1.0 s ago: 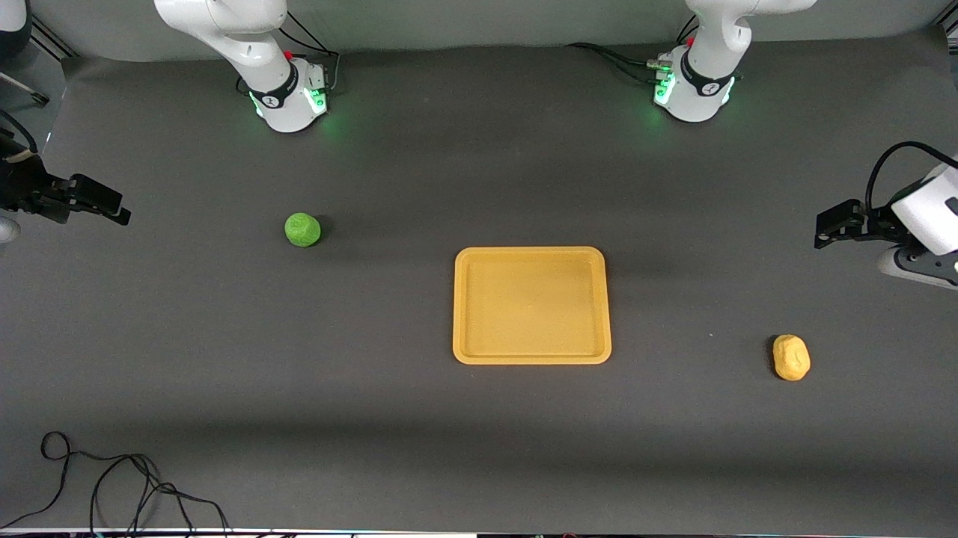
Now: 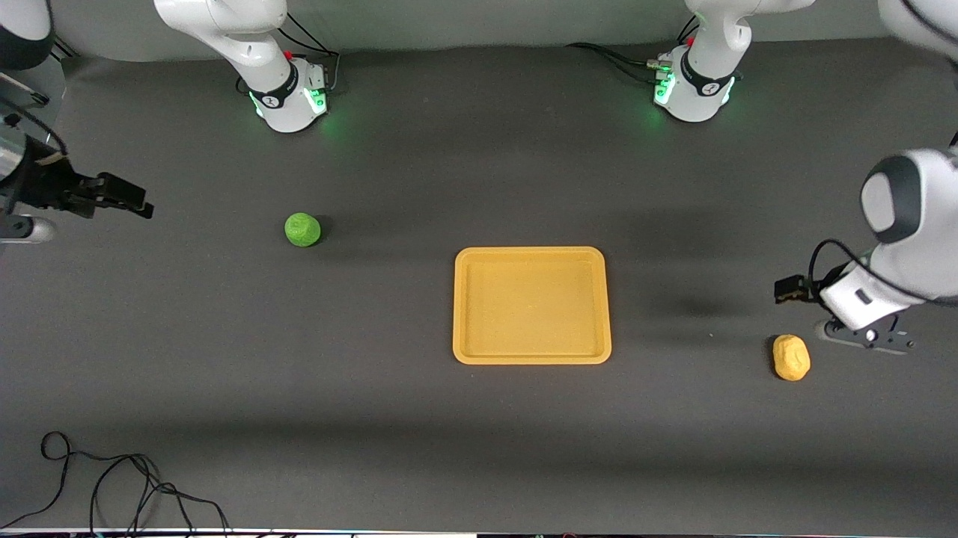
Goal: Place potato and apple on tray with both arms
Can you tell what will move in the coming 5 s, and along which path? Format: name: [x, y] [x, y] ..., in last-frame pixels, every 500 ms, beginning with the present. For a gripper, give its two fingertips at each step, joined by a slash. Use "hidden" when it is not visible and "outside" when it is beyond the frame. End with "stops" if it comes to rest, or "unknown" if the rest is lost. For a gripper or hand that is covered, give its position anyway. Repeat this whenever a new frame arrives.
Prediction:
green apple: [302, 229] [302, 229] [302, 229] [302, 229] [302, 229] [298, 229] [292, 230] [265, 235] [226, 250] [355, 274] [462, 275]
yellow potato: [790, 357] [790, 357] [790, 357] hidden hidden hidden hidden [585, 305] stops
robot's left gripper: [780, 298]/[831, 307] [768, 333]/[813, 342] [769, 351]/[801, 357] [751, 348]/[777, 351] [622, 340]/[648, 341] [570, 299]/[593, 300] [571, 305]/[612, 306] [683, 303]/[734, 308] [775, 291]/[831, 301] [821, 253]/[880, 266] [805, 244]/[864, 253]
robot's right gripper: [94, 212]/[147, 213] [172, 161]/[222, 158] [207, 174]/[252, 171] [252, 211]/[292, 207] [281, 236]/[317, 232] [288, 238]/[323, 235] [291, 235]/[316, 233] [254, 233]/[283, 231] [209, 255]/[245, 252] [338, 291]/[376, 290] [504, 249]/[537, 249]

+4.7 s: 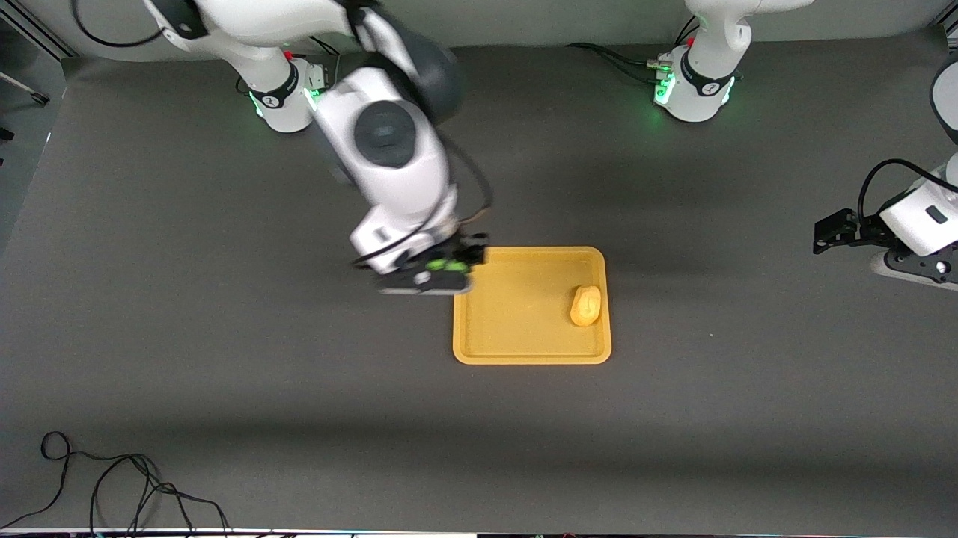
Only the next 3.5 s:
green apple: [448, 267] [474, 281] [501, 294] [522, 305] stops
robot's right gripper: [433, 265]/[470, 266] [516, 272]/[547, 271] [508, 307]/[536, 307] [505, 296]/[549, 296] [437, 228]/[493, 233] [214, 227]/[274, 231] [76, 229]/[135, 229] [59, 231]/[117, 231]

